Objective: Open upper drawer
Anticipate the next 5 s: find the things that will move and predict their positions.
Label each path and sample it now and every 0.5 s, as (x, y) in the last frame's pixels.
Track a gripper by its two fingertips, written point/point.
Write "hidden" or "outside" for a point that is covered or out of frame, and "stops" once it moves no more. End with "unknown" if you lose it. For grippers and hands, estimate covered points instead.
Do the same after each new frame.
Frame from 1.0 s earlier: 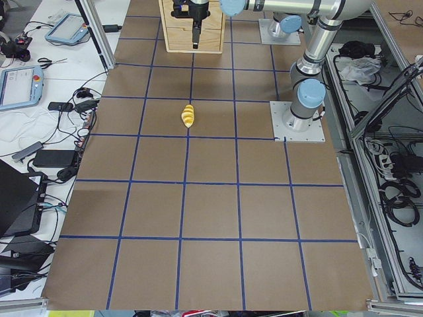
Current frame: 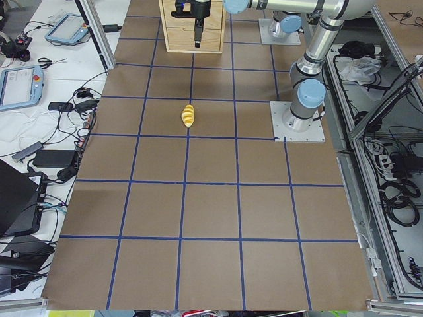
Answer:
black robot gripper: (198, 47)/(198, 43) (194, 48)/(194, 44) (189, 49)/(189, 45) (183, 44)/(183, 40) (187, 37)/(187, 33) (190, 33)/(190, 29) (191, 33)/(191, 30) (191, 34)/(191, 30) (190, 35)/(190, 32) (188, 37)/(189, 34) (187, 42)/(187, 39)

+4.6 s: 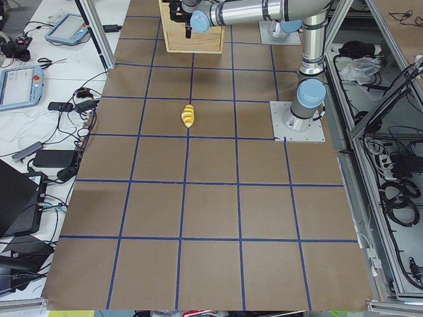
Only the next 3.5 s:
wooden drawer with black handle: (192, 11) (192, 15) (192, 20) (192, 24) (192, 27) stops
black robot gripper: (188, 38)/(188, 34) (187, 43)/(187, 39) (186, 48)/(186, 44) (184, 53)/(185, 49) (185, 55)/(185, 51) (188, 53)/(188, 49) (194, 49)/(194, 45) (200, 44)/(200, 40)

